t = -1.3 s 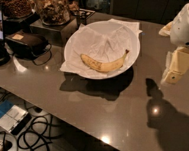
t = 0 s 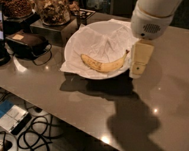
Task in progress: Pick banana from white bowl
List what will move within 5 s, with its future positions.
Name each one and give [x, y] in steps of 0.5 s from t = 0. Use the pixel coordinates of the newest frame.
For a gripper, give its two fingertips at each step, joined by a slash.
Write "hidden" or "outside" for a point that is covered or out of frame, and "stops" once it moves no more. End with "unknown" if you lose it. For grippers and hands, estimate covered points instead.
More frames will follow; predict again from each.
robot gripper: [134, 77]/[132, 34] [131, 76]/[130, 34] [121, 72]/[121, 34] [110, 67]/[112, 35] [104, 66]/[107, 37] [100, 66]/[103, 40] [100, 68]/[102, 44] [101, 70]/[103, 47] [101, 72]/[103, 51] [101, 75]/[102, 55] [101, 74]/[102, 59]

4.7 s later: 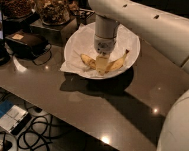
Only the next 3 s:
yellow banana: [105, 65] [105, 65] [103, 64] [101, 61] [94, 61] [85, 61] [64, 64]
robot gripper: [101, 75]/[102, 57] [101, 74]/[102, 60] [101, 73]/[102, 60] [99, 71]/[100, 59] [92, 72]/[94, 58] [85, 74]/[86, 59] [69, 78]/[69, 62]

